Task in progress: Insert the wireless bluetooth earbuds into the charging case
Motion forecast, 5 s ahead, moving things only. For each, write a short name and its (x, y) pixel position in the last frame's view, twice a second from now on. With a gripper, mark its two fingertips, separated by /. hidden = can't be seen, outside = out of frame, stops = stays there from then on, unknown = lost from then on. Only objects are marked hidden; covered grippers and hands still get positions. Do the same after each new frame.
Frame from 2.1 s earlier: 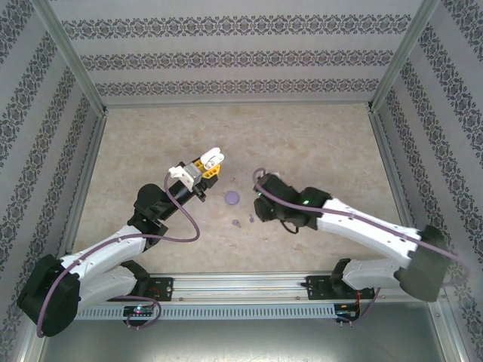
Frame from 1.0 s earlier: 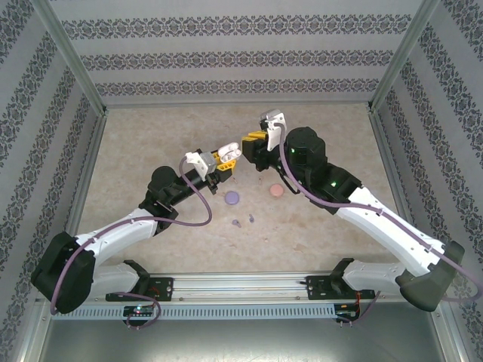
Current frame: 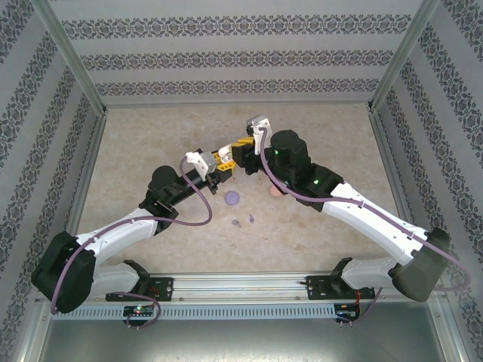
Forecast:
white charging case: (229, 153) (229, 154) (229, 154) (229, 154) (229, 153) (231, 154) (230, 154) (230, 152) (233, 157) (238, 164) (242, 165)
white earbud: hidden hidden hidden hidden hidden (227, 159) (227, 159) (226, 157) (230, 161) (234, 168) (237, 170)
robot's left gripper: (232, 155)/(236, 161) (232, 157)/(236, 162) (232, 157)/(235, 162) (232, 156)/(235, 162) (232, 157)/(235, 162) (232, 158)/(236, 163) (232, 158)/(236, 163) (232, 154)/(236, 159) (234, 158)/(238, 164) (240, 167)/(243, 173) (241, 168)/(244, 173)
robot's right gripper: (232, 147)/(238, 143) (232, 149)/(238, 145) (231, 150)/(237, 146) (229, 156)/(234, 151) (228, 156)/(238, 149) (230, 161)/(244, 151) (231, 167)/(250, 152) (253, 160)/(273, 148) (250, 126)/(261, 124) (235, 136)/(236, 136) (241, 160)/(241, 160)

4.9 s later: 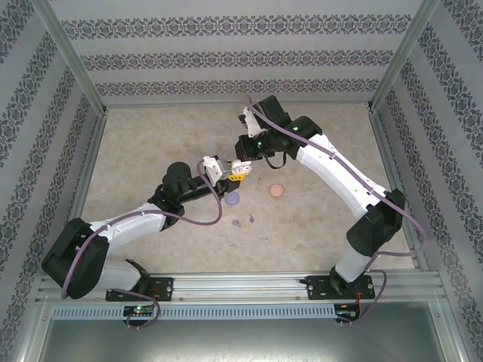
white charging case: (241, 167) (247, 160) (253, 153) (256, 149) (249, 157) (241, 157) (235, 154) (232, 153) (231, 152) hidden (231, 152)
robot's left gripper: (242, 168)/(244, 173) (241, 161)/(245, 166) (251, 143)/(255, 146) (255, 152)/(259, 153) (249, 161)/(253, 160) (236, 159)/(245, 158) (225, 157)/(237, 155) (208, 143)/(220, 143) (190, 138)/(209, 137) (167, 134)/(192, 127) (159, 137)/(184, 127)
robot's right gripper: (237, 155)/(238, 155) (277, 156)/(279, 156) (286, 177)/(293, 179) (287, 175)/(295, 178) (285, 174)/(298, 178) (287, 169)/(305, 176) (288, 168)/(307, 176) (285, 171)/(305, 177) (252, 181)/(272, 183) (229, 186)/(249, 187) (225, 193)/(244, 195)

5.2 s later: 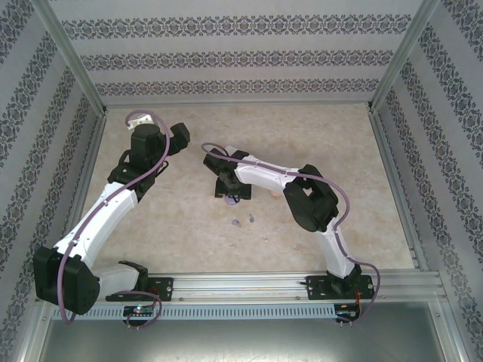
round purple charging case: (232, 198) (232, 198) (233, 197) (245, 171) (250, 145) (243, 141) (238, 142) hidden hidden hidden hidden
robot's left gripper: (155, 139)/(181, 128) (155, 143)/(179, 130) (157, 144)/(182, 131) (179, 154)/(200, 148) (203, 149)/(219, 151) (222, 151)/(231, 154) (229, 144)/(236, 146) (233, 144)/(238, 145) stops
robot's right gripper: (225, 195)/(243, 196) (225, 197)/(241, 198) (228, 197)/(239, 198) (233, 172)/(245, 176) (250, 136)/(258, 145) (240, 134)/(246, 144) (236, 136)/(242, 147) stops

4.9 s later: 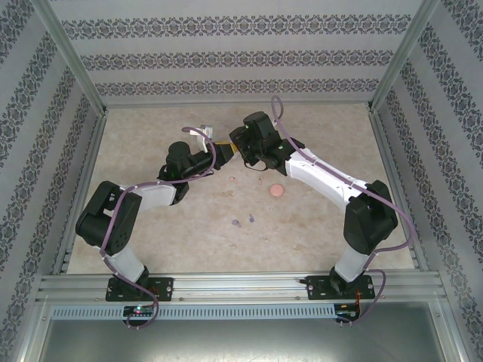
robot's left gripper: (234, 144)/(236, 145) (237, 147)/(239, 148) (243, 145)/(245, 147) (249, 148)/(250, 150) (249, 151)/(250, 152) (248, 149)/(249, 151) stops
robot's right gripper: (234, 138)/(240, 148) (238, 127)/(248, 147) (275, 140)/(289, 153) (264, 157)/(279, 157) (251, 150)/(265, 149) (266, 152)/(278, 154) (262, 153)/(270, 153) (258, 151)/(264, 150) (257, 152)/(261, 152) (256, 151)/(259, 151) (257, 150)/(257, 150)

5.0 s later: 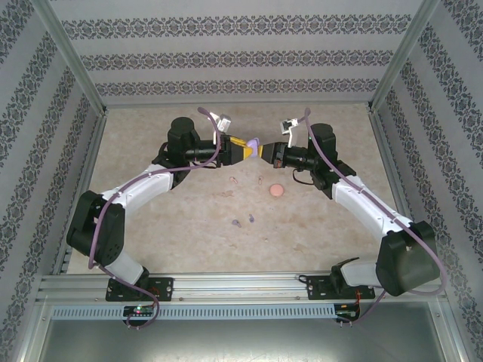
round purple charging case: (252, 148) (253, 155) (255, 162) (251, 166) (246, 167) (246, 167) (243, 164) (236, 157) (225, 150) (212, 145) (193, 131)
robot's left gripper: (250, 147)/(252, 150) (237, 134)/(244, 146) (235, 152)/(241, 163) (241, 164)/(246, 174) (244, 167)/(247, 174) (246, 170)/(248, 176) (247, 172)/(248, 174) (241, 167)/(243, 170) (227, 154)/(230, 156) (220, 147)/(224, 151) (197, 134)/(202, 136)
robot's right gripper: (257, 150)/(258, 150) (265, 148)/(266, 148) (263, 158)/(264, 158) (255, 165)/(255, 165) (252, 166)/(253, 166) (252, 165)/(253, 165) (251, 166)/(256, 162) (263, 177)/(276, 167) (264, 198)/(279, 194) (245, 203)/(259, 199) (232, 214)/(244, 210)

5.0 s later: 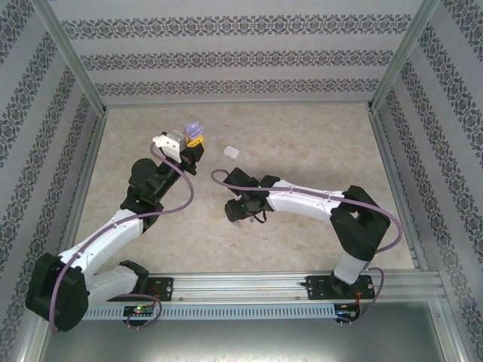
round purple charging case: (193, 131) (190, 129) (190, 129) (190, 129) (191, 130) (192, 130) (193, 131) (198, 133) (216, 143) (231, 150) (240, 152)
robot's left gripper: (197, 134)/(202, 136) (194, 132)/(198, 134) (193, 132)/(198, 134) (194, 132)/(199, 135) (195, 132)/(199, 135) (195, 133)/(200, 136) (197, 134)/(202, 136) (200, 136)/(205, 138) (217, 143)/(220, 147) (238, 155)/(241, 161) (243, 154)/(246, 160)
robot's right gripper: (232, 214)/(244, 210) (232, 221)/(242, 217) (232, 222)/(241, 217) (231, 223)/(241, 218) (232, 223)/(241, 219) (233, 223)/(241, 219) (234, 223)/(241, 220) (239, 221)/(243, 219) (257, 171)/(262, 170) (260, 134)/(266, 132) (243, 150)/(248, 147)

